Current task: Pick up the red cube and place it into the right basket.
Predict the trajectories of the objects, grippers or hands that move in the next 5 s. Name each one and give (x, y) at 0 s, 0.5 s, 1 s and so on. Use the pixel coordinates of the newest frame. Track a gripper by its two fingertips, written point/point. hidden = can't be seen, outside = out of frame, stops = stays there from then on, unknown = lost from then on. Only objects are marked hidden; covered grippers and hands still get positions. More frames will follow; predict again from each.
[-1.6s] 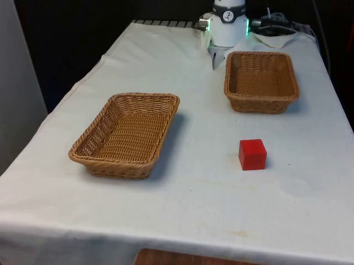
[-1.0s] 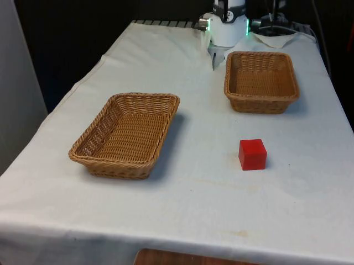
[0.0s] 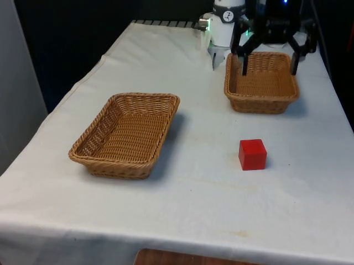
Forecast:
red cube: (253, 155) (253, 155) (253, 155) (253, 155) (253, 155) (255, 154) (259, 149) (260, 135) (253, 122) (234, 108) (214, 93)
black robot gripper: (244, 76)/(293, 75) (243, 100)/(290, 99) (242, 124)/(287, 123) (242, 143)/(285, 141) (241, 154)/(282, 152) (243, 158)/(279, 157) (246, 155)/(275, 154) (247, 142)/(275, 140) (239, 128)/(267, 127) (220, 114)/(247, 113) (200, 99)/(228, 99)

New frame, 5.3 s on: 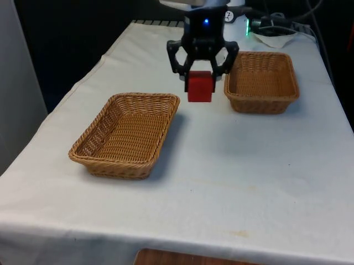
red cube: (200, 86) (175, 82) (154, 88) (140, 99) (136, 109) (137, 120) (141, 128) stops
black robot gripper: (186, 92)/(213, 92) (161, 87)/(188, 88) (141, 92)/(166, 94) (128, 103)/(153, 106) (124, 113)/(148, 117) (126, 122)/(148, 127) (120, 121)/(156, 129) (117, 115)/(154, 122) (123, 103)/(161, 109) (141, 97)/(181, 101) (160, 93)/(202, 97)

